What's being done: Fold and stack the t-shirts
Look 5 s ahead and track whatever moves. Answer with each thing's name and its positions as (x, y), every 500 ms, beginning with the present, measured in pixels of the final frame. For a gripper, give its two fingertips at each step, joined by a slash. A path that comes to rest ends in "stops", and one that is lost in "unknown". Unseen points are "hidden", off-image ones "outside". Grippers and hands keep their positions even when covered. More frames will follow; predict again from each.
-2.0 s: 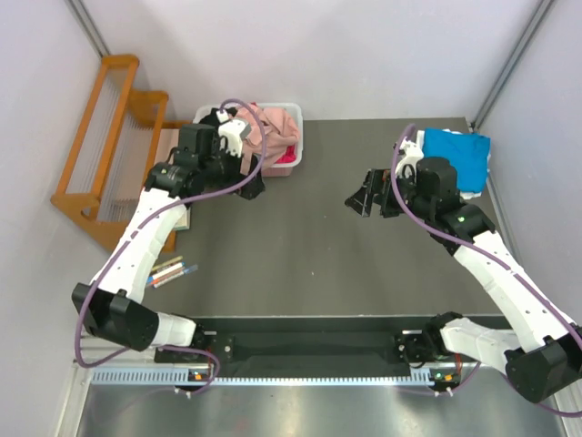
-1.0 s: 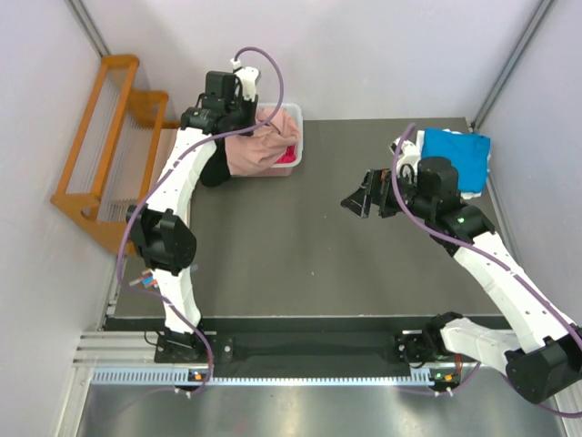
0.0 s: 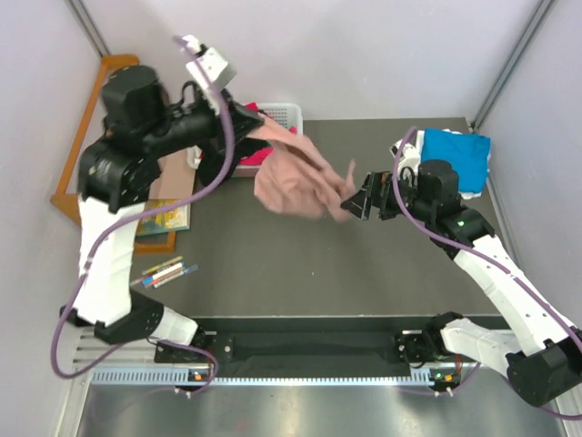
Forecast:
pink t-shirt: (300, 175) (268, 247) (275, 165) (268, 188) (224, 183) (243, 194) (295, 232) stops
robot's left gripper: (264, 118)/(264, 118) (271, 156)/(271, 156) (242, 113)/(242, 113) (263, 137)/(263, 137) (165, 109)/(165, 109) (209, 110)/(209, 110) (340, 179)/(357, 205) (261, 190)/(283, 204) (230, 224)/(252, 229) (227, 223)/(249, 225) (217, 223)/(238, 221)
robot's right gripper: (342, 203)/(366, 199) (341, 203)/(365, 200) (343, 203)/(367, 198) (345, 202)/(370, 197) (345, 202)/(369, 197) (347, 202)/(372, 196) (349, 201)/(374, 197) (346, 206)/(371, 202) (341, 237)/(366, 237) (331, 226)/(355, 228) (336, 218)/(353, 220)

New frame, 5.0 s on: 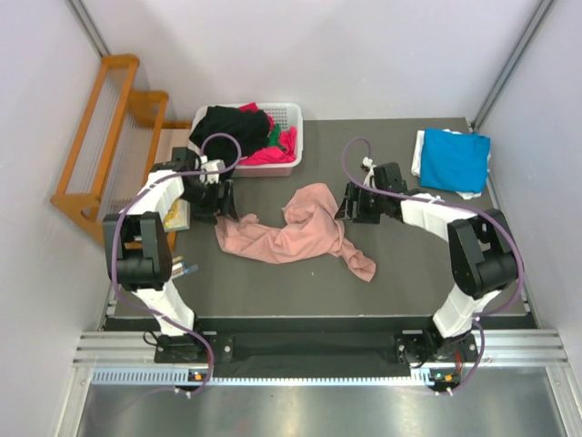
pink t-shirt: (295, 232) (295, 232) (295, 232) (295, 229) (291, 162) (298, 162) (300, 168) (325, 239) (337, 260) (320, 259) (316, 253)
robot's left gripper: (218, 222)/(238, 220) (221, 218)/(239, 216) (229, 219)/(231, 219) (227, 207)/(227, 207) (190, 111)/(190, 111) (188, 117)/(188, 117) (194, 118)/(194, 118) (192, 205)/(192, 205) (210, 230)/(210, 230) (213, 237)/(213, 237) (197, 199)/(225, 208)
robot's right gripper: (336, 217)/(352, 220) (332, 221)/(346, 224) (337, 223)/(339, 223) (339, 219)/(339, 219) (385, 134)/(385, 134) (399, 127)/(399, 127) (401, 128)/(401, 128) (436, 193)/(436, 193) (427, 172)/(427, 172) (386, 195)/(386, 195) (372, 184)/(372, 184)

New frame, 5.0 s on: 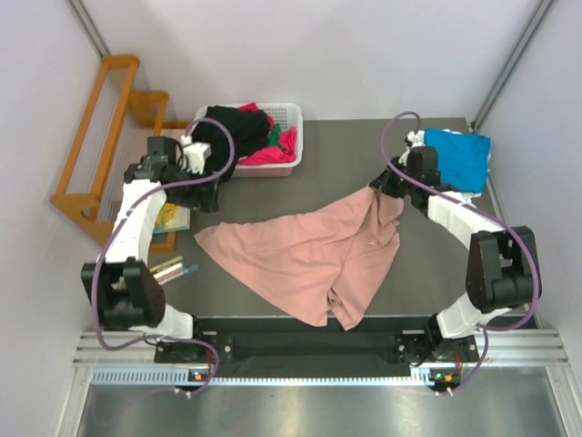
pink t-shirt: (316, 253) (316, 253) (316, 253) (316, 253) (316, 253) (316, 253) (316, 254) (316, 250) (311, 236) stops
robot's left gripper: (192, 203)/(220, 209) (258, 244)/(274, 269) (294, 275)/(299, 307) (316, 298)/(318, 330) (319, 302)/(321, 332) (320, 310)/(322, 338) (325, 295)/(329, 315) (323, 282)/(329, 305) (306, 253)/(319, 277) (310, 265)/(319, 294) (301, 272)/(310, 299)
robot's right gripper: (372, 184)/(372, 184) (370, 185)/(370, 185) (364, 192)/(364, 192) (361, 189)/(362, 189) (362, 189)/(363, 189) (363, 190)/(363, 190) (364, 190)/(364, 190) (366, 190)/(366, 190) stops

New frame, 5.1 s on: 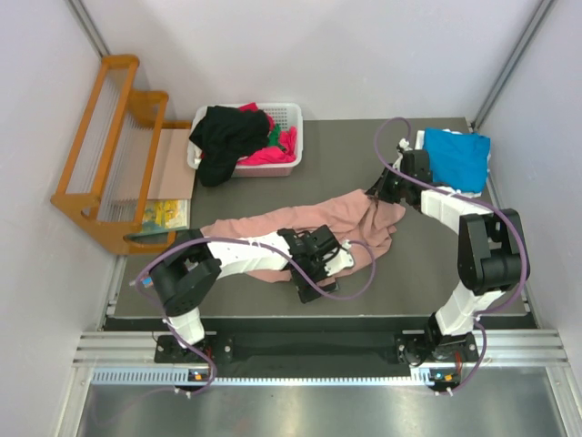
pink t-shirt: (311, 236) (311, 236) (311, 235) (309, 229) (309, 224) (316, 196) (325, 204) (327, 277) (322, 280) (321, 267) (319, 255)
robot's left gripper: (302, 272)/(311, 300) (307, 261)/(315, 276) (309, 265)/(310, 267) (299, 223)/(299, 223) (276, 199)/(276, 199) (243, 148)/(243, 148) (154, 168)/(154, 169) (191, 193)/(191, 193) (228, 234)/(228, 235) (226, 211)/(226, 211) (229, 199)/(229, 199)
robot's right gripper: (368, 193)/(368, 193) (367, 193)/(367, 194) (367, 193)/(367, 194) (367, 194)/(367, 194) (367, 189)/(367, 189) (391, 160)/(391, 160) (468, 189)/(468, 189) (432, 181)/(432, 181) (390, 216)/(391, 216) (375, 185)/(375, 185) (375, 191)/(377, 192)

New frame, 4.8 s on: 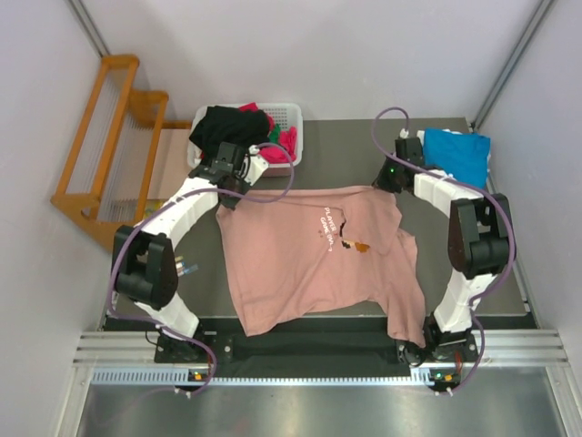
robot's left gripper: (228, 200)/(228, 201) (234, 190)/(234, 190) (237, 183)/(237, 183) (236, 187)/(236, 187) (236, 189)/(236, 189) (236, 190)/(237, 190) (235, 196)/(236, 196) (235, 197)/(235, 197) (234, 200)/(234, 200) stops
robot's right gripper: (375, 185)/(375, 185) (373, 177)/(397, 188) (365, 209)/(383, 214) (363, 243)/(379, 246) (367, 248)/(384, 252) (372, 251)/(390, 255) (371, 242)/(385, 246) (372, 248)/(385, 251) (374, 250)/(388, 253) (375, 253)/(388, 256) (378, 252)/(381, 253)

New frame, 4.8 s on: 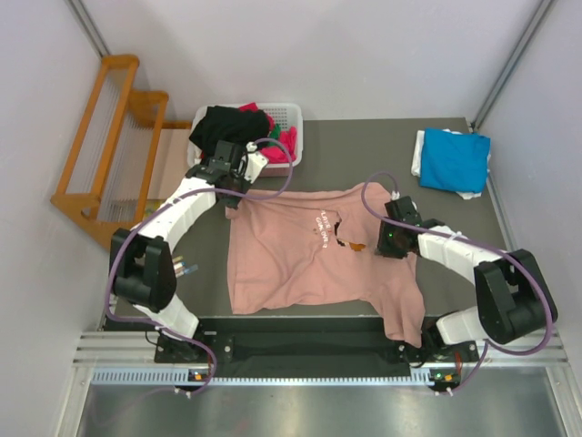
pink t-shirt: (320, 249) (320, 244) (320, 238) (321, 228) (321, 214) (322, 215) (324, 228) (327, 231) stops
robot's left gripper: (233, 201)/(233, 201) (231, 203)/(232, 203) (229, 167)/(229, 167) (228, 170)/(228, 170) (230, 166)/(231, 166) (228, 144)/(228, 145) (218, 204)/(218, 204) (207, 220)/(230, 239) (210, 240)/(232, 258) (213, 239)/(235, 256) (212, 257)/(229, 270)
robot's right gripper: (377, 252)/(383, 253) (379, 248)/(379, 248) (394, 155)/(395, 155) (419, 130)/(419, 130) (432, 103)/(432, 104) (435, 103)/(435, 103) (409, 173)/(409, 173) (387, 193)/(408, 204) (356, 281)/(373, 285) (363, 284)/(381, 287) (369, 290)/(387, 293)

